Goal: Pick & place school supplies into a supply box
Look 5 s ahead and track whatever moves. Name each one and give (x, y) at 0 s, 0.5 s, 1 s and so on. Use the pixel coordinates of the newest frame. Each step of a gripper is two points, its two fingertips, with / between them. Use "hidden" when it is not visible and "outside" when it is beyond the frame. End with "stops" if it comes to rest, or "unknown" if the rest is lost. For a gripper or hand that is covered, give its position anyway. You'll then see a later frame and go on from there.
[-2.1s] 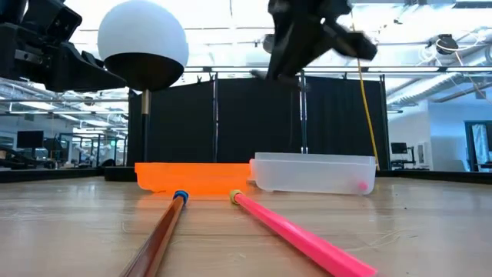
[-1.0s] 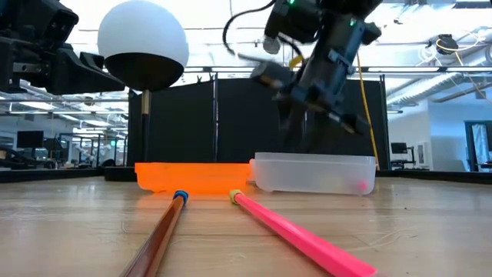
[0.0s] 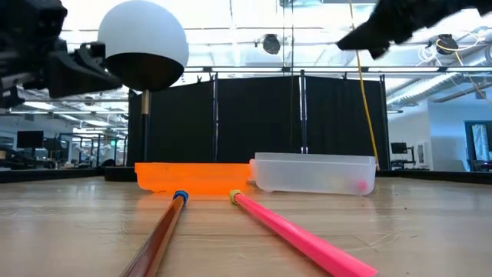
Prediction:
robot's left gripper: (122, 81)/(120, 82) (134, 61)/(132, 61) (137, 73)/(137, 72) (137, 73)/(137, 72) (151, 88)/(151, 88) (190, 110)/(190, 108) (209, 125)/(204, 124) (234, 118)/(207, 124) (196, 163)/(154, 169) (209, 181)/(170, 190) (216, 199)/(177, 208)
robot's right gripper: (334, 32)/(333, 32) (363, 45)/(363, 45) (373, 60)/(373, 60) (374, 60)/(374, 60) (375, 55)/(375, 55) (378, 48)/(378, 48) (377, 46)/(377, 46) (378, 57)/(378, 57) (377, 60)/(377, 60) (377, 61)/(377, 61) (378, 65)/(378, 65)

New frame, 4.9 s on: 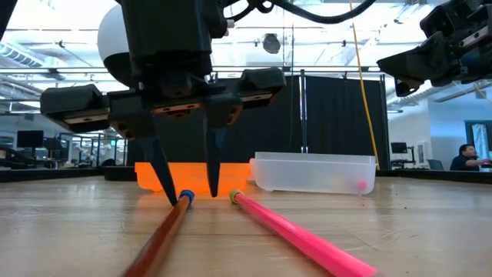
brown pencil with blue cap: (163, 237) (163, 237) (181, 176) (199, 115) (281, 102) (303, 97) (297, 139) (307, 167) (314, 184) stops
robot's left gripper: (216, 198)/(177, 207) (198, 205)/(172, 210) (192, 200)/(183, 202) (226, 102)/(222, 104) (285, 98)/(282, 99) (293, 112)/(291, 113) (285, 139)/(283, 140) (278, 166)/(276, 167) (281, 171)/(273, 174) (287, 135)/(279, 140) (204, 82)/(204, 82)
robot's right gripper: (377, 63)/(377, 63) (377, 66)/(377, 66) (378, 66)/(378, 66) (377, 67)/(377, 67) (377, 71)/(377, 71) (378, 79)/(378, 79) (378, 87)/(378, 87) (378, 86)/(378, 86) (378, 89)/(378, 89) (378, 86)/(378, 86) (377, 81)/(377, 81)

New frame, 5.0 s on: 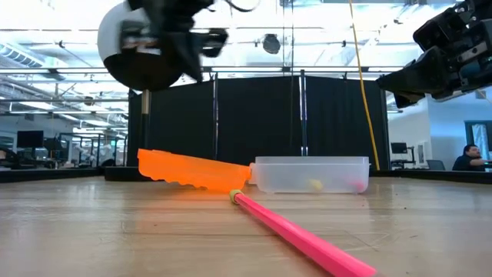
pink pencil with green cap: (300, 238) (300, 238) (300, 238) (300, 238) (300, 238) (300, 238) (300, 238) (304, 239) (304, 239) (331, 227) (372, 209)
robot's left gripper: (204, 82)/(204, 82) (181, 63)/(180, 63) (158, 69)/(157, 69) (161, 79)/(161, 79) (162, 79)/(161, 76) (162, 58)/(159, 55) stops
robot's right gripper: (377, 81)/(377, 81) (377, 80)/(377, 80) (376, 80)/(376, 80) (352, 27)/(352, 27) outside (206, 48)/(208, 51) (229, 176)/(253, 182) (233, 186)/(258, 191) (235, 189)/(261, 194) (242, 199)/(263, 201) (267, 215)/(270, 215)

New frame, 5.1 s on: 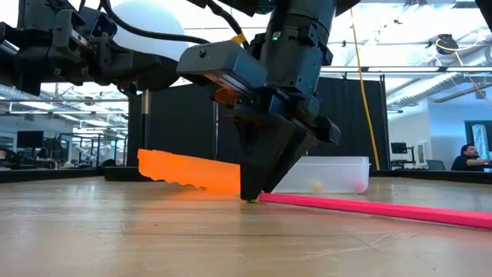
pink pencil with green cap: (372, 209) (304, 4) (297, 57) (310, 103) (323, 150) (330, 179) stops
robot's left gripper: (161, 61)/(159, 58) (161, 62)/(159, 59) (161, 64)/(158, 60) (161, 66)/(158, 63) (161, 66)/(158, 63) (161, 66)/(158, 64) (161, 68)/(158, 65) (161, 67)/(158, 64) (161, 68)/(159, 66) (161, 62)/(159, 60) (168, 42)/(168, 41)
robot's right gripper: (262, 208)/(266, 208) (232, 37)/(233, 39) (258, 40)/(260, 41) (272, 123)/(273, 123) (285, 146)/(286, 146) (290, 157)/(294, 159) (285, 146)/(295, 150) (294, 147)/(304, 150) (276, 121)/(288, 128) outside/(290, 2) outside

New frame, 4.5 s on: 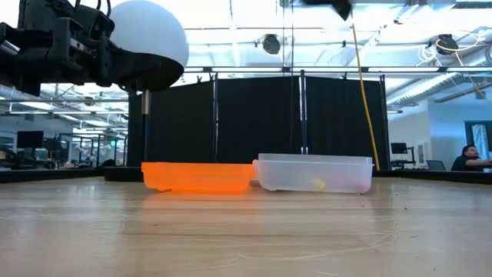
robot's left gripper: (161, 62)/(159, 60) (168, 42)/(168, 41) (114, 8)/(114, 8) (93, 29)/(93, 29) (91, 44)/(91, 44) (93, 61)/(92, 60) (92, 68)/(88, 67) stops
robot's right gripper: outside/(290, 2) outside outside (400, 4)/(400, 4) (387, 47)/(387, 47) (385, 61)/(385, 61) stops

